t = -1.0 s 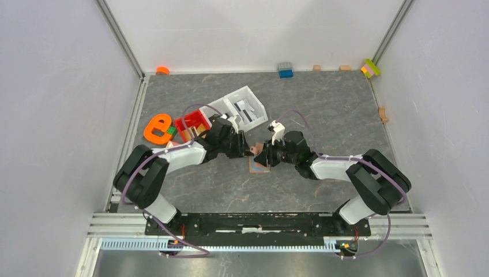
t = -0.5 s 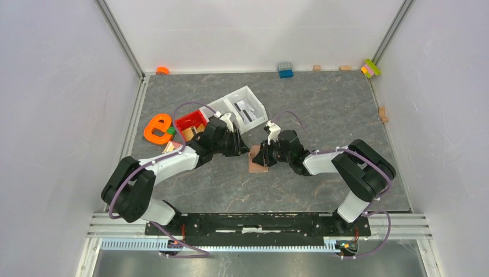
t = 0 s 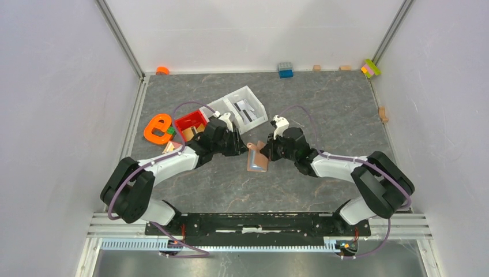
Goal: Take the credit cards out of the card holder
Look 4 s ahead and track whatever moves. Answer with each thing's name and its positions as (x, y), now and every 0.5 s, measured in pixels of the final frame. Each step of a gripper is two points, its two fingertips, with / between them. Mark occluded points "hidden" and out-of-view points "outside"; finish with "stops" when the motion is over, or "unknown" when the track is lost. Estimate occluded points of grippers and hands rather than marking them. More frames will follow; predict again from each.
robot's left gripper: (243, 149)/(248, 149) (240, 147)/(245, 147) (219, 141)/(237, 142) (197, 139)/(218, 142) (181, 136)/(203, 137) (177, 139)/(197, 139) (175, 133)/(194, 132) (174, 134)/(194, 133) (171, 131)/(191, 130)
robot's right gripper: (261, 151)/(261, 151) (259, 153)/(259, 153) (277, 138)/(278, 137) (299, 141)/(318, 137) (325, 134)/(344, 134) (332, 127)/(352, 128) (328, 132)/(351, 133) stops

